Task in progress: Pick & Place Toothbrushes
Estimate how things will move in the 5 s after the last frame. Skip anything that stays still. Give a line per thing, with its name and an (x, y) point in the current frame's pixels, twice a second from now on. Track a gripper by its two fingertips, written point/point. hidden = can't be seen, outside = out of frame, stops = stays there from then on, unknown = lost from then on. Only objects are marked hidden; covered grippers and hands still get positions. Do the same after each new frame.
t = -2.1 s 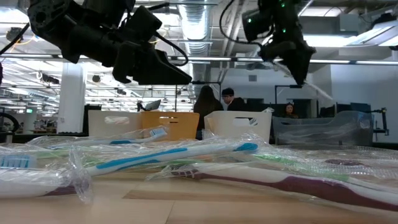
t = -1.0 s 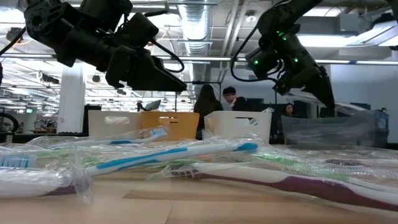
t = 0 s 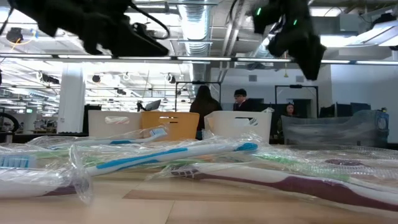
wrapped blue and white toothbrush: (108, 140) (108, 140) (108, 140) (108, 140) (108, 140) (108, 140) (108, 140) (108, 140) (108, 140) (105, 140) (110, 131)
robot's left gripper: (168, 53)/(163, 55) (144, 42)/(137, 42) (143, 43)/(130, 37) (116, 101)/(98, 78) (128, 111)/(121, 94) (155, 54)/(136, 36) (138, 97)/(135, 90) (131, 117)/(133, 111) (121, 136)/(126, 129) (114, 150)/(119, 144) (118, 144)/(119, 144)
robot's right gripper: (310, 81)/(314, 81) (303, 33)/(307, 36) (303, 32)/(307, 29) (293, 40)/(299, 37) (283, 43)/(288, 40) (282, 43)/(286, 39) (282, 44)/(287, 41) (283, 45)/(287, 41) stops

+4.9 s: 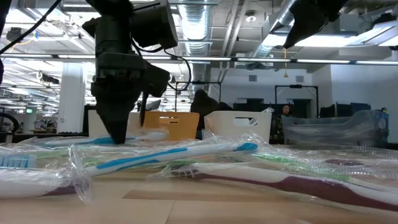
wrapped blue and white toothbrush: (104, 140) (135, 96) (165, 52) (195, 9) (200, 10) (203, 11) (208, 12) (212, 14) (228, 23) (246, 30) (239, 52)
robot's left gripper: (118, 145)/(119, 144) (130, 93)/(130, 92) (183, 21)/(183, 20) outside outside outside outside outside outside (177, 26)/(168, 16) (118, 66)/(107, 57)
robot's right gripper: (284, 47)/(288, 44) (284, 47)/(288, 44) (269, 40)/(275, 40) (242, 20)/(245, 24) (211, 25)/(215, 27) (210, 22)/(213, 26) (204, 16)/(207, 21) (201, 17)/(202, 19) (210, 30)/(210, 30) (254, 55)/(255, 55) (242, 74)/(243, 74)

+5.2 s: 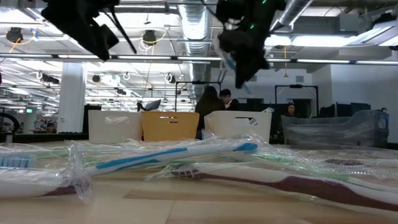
wrapped blue and white toothbrush: (233, 66) (241, 88) (249, 110) (254, 124) stops
robot's left gripper: (105, 60)/(94, 50) (106, 39)/(95, 28) (107, 41)/(95, 31) (107, 41)/(96, 30) (113, 64)/(98, 61) (118, 69)/(103, 68) (94, 87)/(70, 86) (93, 81)/(73, 76) (78, 115)/(51, 106) (86, 134)/(56, 127) (82, 169)/(49, 169)
robot's right gripper: (237, 90)/(238, 90) (245, 120)/(246, 120) (259, 127)/(260, 127) (239, 103)/(241, 104) (242, 48)/(243, 50) outside outside outside outside outside outside

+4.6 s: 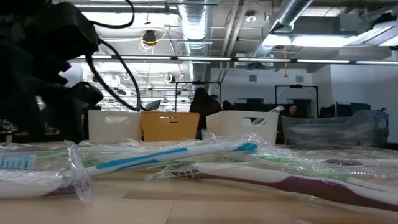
wrapped green and white toothbrush: (65, 152) (65, 152) (73, 150) (104, 93) (134, 36) (159, 78) (174, 93) (161, 107) (163, 115) (163, 118) (164, 119)
robot's left gripper: (81, 140)/(48, 134) (83, 168)/(51, 168) (72, 170)/(70, 170) (89, 87)/(87, 85) (154, 33)/(155, 32) (178, 71)/(178, 70) (186, 89)/(187, 89) (179, 104)/(180, 103) (177, 112)/(178, 112) (176, 114)/(178, 113) (177, 103)/(182, 101)

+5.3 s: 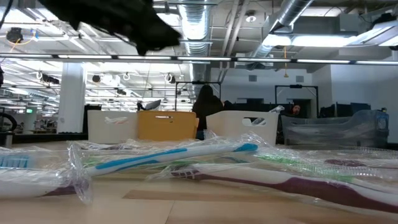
robot's left gripper: (180, 45)/(181, 39) (126, 60)/(113, 54) (117, 81)/(100, 76) (98, 77)/(76, 66) (69, 93)/(44, 82) (59, 130)/(33, 124) (58, 124)/(30, 119) (65, 116)/(14, 96) (52, 81)/outside (37, 114)/outside (12, 162)/outside

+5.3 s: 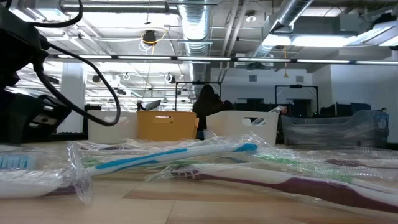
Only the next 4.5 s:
wrapped red and white toothbrush: (9, 150) (41, 103) (73, 56) (102, 26) (119, 66) (111, 78) (113, 100) (114, 102) (116, 107) (116, 122)
robot's left gripper: (3, 167)/outside (4, 145)/(1, 145) outside (149, 13)/(149, 13) (145, 66)/(145, 67) (132, 78)/(132, 78) (135, 99)/(135, 99) (133, 102)/(134, 102) (136, 106)/(136, 106) (136, 124)/(137, 124)

